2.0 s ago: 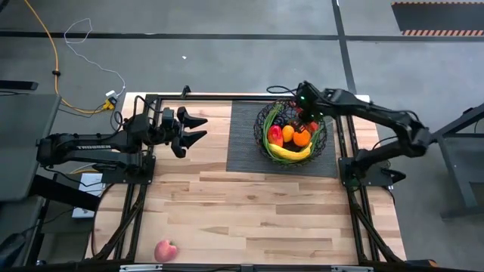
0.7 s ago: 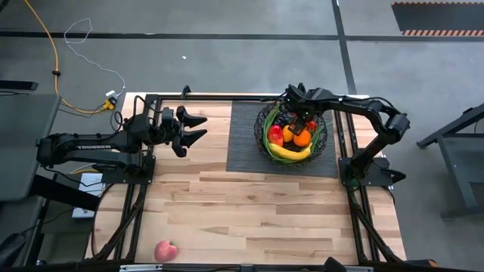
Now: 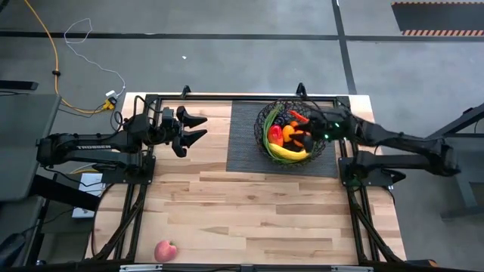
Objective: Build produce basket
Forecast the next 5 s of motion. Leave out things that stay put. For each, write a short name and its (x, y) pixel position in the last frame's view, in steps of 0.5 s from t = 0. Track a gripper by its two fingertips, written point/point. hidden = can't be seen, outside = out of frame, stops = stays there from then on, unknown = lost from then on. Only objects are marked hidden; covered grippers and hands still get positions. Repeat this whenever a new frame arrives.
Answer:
robot's left gripper: (207, 120)/(207, 131) (208, 124)/(207, 135) (208, 125)/(207, 137) (208, 126)/(207, 139) (209, 128)/(208, 140) (210, 129)/(209, 141) (196, 186)/(191, 200) (172, 233)/(171, 249) (161, 241)/(160, 258) (164, 241)/(163, 258) (168, 239)/(166, 256)
robot's right gripper: (289, 136)/(293, 129) (289, 146)/(288, 133) (289, 146)/(288, 132) (289, 144)/(288, 133) (288, 140)/(288, 140) stops

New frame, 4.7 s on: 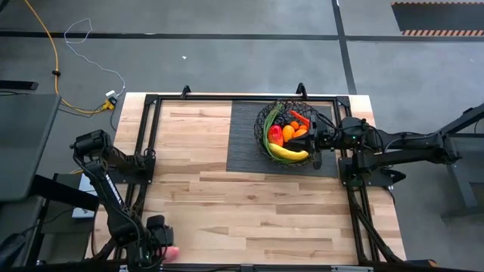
pink peach: (168, 253) (169, 252) (174, 242) (190, 196) (201, 150) (210, 127) (221, 133) (224, 129) (247, 126) (280, 129) (292, 134)
robot's left gripper: (167, 239)/(166, 257) (168, 238)/(167, 255) (169, 239)/(168, 253) (175, 217)/(174, 231) (191, 132)/(195, 144) (204, 121)/(206, 133) (215, 128)/(217, 139) (215, 128)/(217, 139) (238, 122)/(242, 133) (274, 123)/(279, 134) (288, 129)/(292, 140)
robot's right gripper: (287, 142)/(287, 142) (287, 142)/(287, 142) (287, 142)/(287, 142) (288, 142)/(288, 142) (287, 141)/(287, 141) (287, 141)/(287, 141) (287, 140)/(287, 140) (287, 140)/(287, 140) (290, 133)/(290, 133) (296, 125)/(296, 125) (296, 125)/(296, 125)

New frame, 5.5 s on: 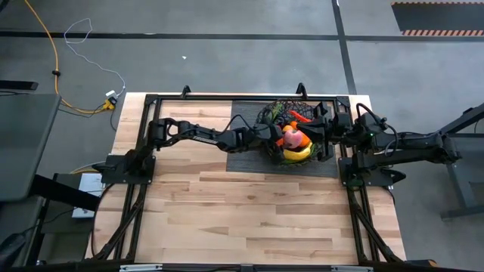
robot's left gripper: (287, 134)/(291, 144) (287, 135)/(291, 146) (285, 135)/(289, 149) (284, 133)/(290, 148) (271, 105)/(277, 121) (245, 114)/(246, 131) (210, 134)/(207, 152) (201, 130)/(198, 148) (200, 131)/(199, 144) (190, 134)/(190, 134) (180, 132)/(180, 132)

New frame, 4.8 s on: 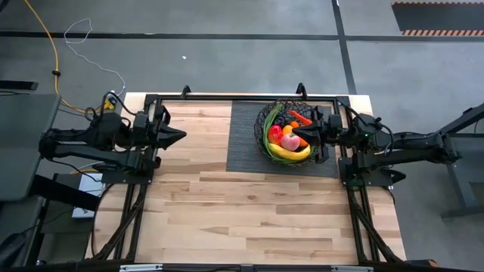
robot's left gripper: (186, 134)/(186, 134) (175, 132)/(175, 132) (182, 139)/(182, 139) (170, 136)/(170, 136) (162, 132)/(162, 132) (170, 138)/(170, 138) (176, 140)/(176, 140) (181, 143)/(181, 143) (190, 155)/(190, 155) stops

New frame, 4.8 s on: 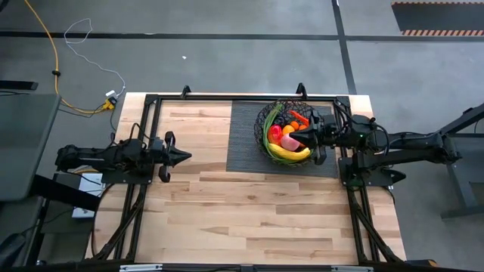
robot's right gripper: (289, 135)/(289, 135) (293, 144)/(293, 144) (315, 152)/(315, 152) (313, 155)/(313, 155) (305, 160)/(305, 160) stops

